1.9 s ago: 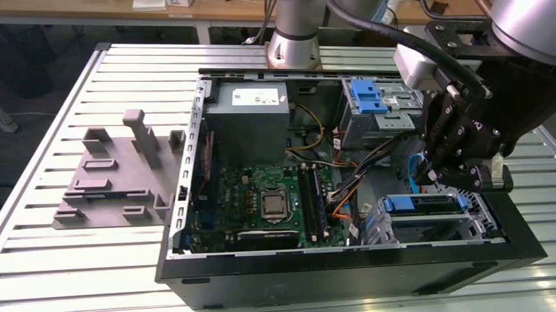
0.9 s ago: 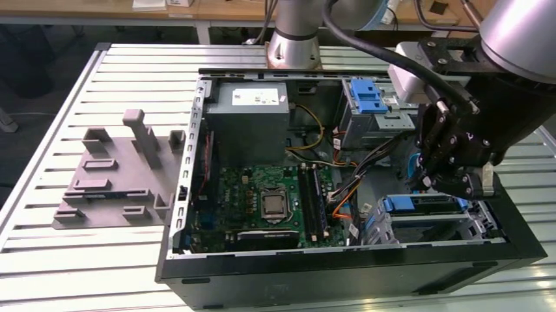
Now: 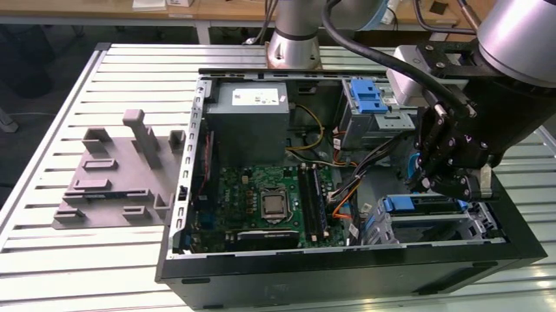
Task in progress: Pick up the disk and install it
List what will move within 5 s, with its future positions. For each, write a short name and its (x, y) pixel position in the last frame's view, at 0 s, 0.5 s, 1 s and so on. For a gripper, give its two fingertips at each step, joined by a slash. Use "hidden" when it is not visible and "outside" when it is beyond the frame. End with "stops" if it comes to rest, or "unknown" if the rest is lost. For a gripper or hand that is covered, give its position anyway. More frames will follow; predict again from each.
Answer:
gripper: (417, 184)/(417, 185) (417, 184)/(417, 185) (420, 184)/(421, 185) (427, 184)/(427, 184) (433, 184)/(434, 184) (438, 181)/(438, 182) (440, 177)/(440, 178) (440, 177)/(440, 177) (440, 177)/(440, 177) (442, 177)/(442, 178) (448, 175)/(449, 175)

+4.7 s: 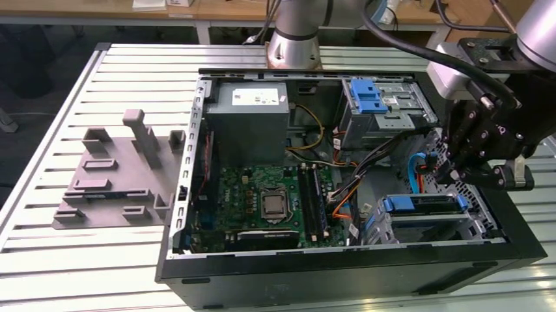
gripper: (444, 177)/(445, 177) (450, 173)/(450, 173) (448, 168)/(448, 168) (450, 165)/(451, 166) (451, 165)/(451, 166) (451, 165)/(451, 166) (451, 167)/(451, 167) (448, 164)/(451, 169) (444, 161)/(449, 170) (443, 163)/(447, 172) (443, 166)/(447, 175)

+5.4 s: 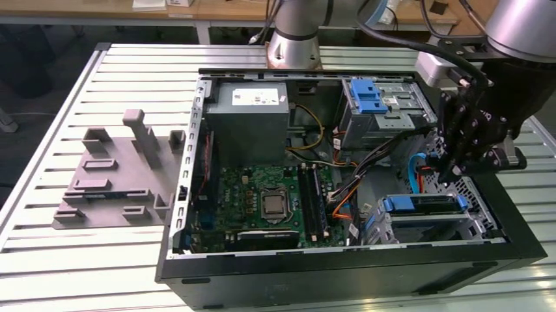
gripper: (443, 169)/(448, 178) (442, 169)/(447, 177) (442, 169)/(447, 177) (443, 171)/(445, 174) (440, 172)/(442, 176) (441, 180)/(443, 183) (441, 183)/(443, 186) (440, 184)/(442, 187) (439, 185)/(441, 189) stops

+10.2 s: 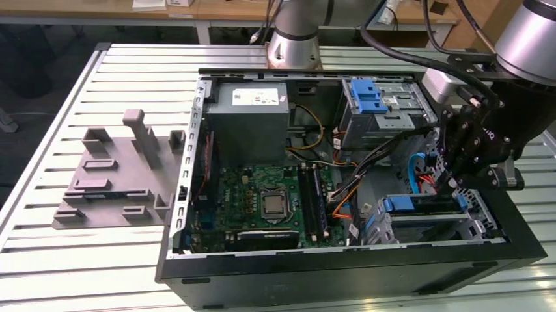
gripper: (442, 186)/(444, 190) (443, 188)/(443, 188) (443, 187)/(444, 188) (442, 187)/(442, 188) (442, 187)/(442, 187) (445, 183)/(445, 184) (445, 183)/(445, 183) (442, 183)/(442, 183) (444, 180)/(444, 181) (444, 178)/(445, 178) (442, 176)/(442, 177)

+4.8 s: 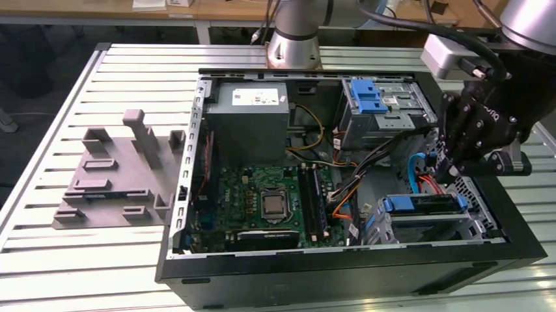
gripper: (443, 177)/(443, 178) (441, 175)/(442, 175) (439, 170)/(439, 170) (437, 164)/(438, 164) (437, 156)/(437, 157) (436, 154)/(436, 155) (434, 154)/(434, 154) (432, 151)/(435, 155) stops

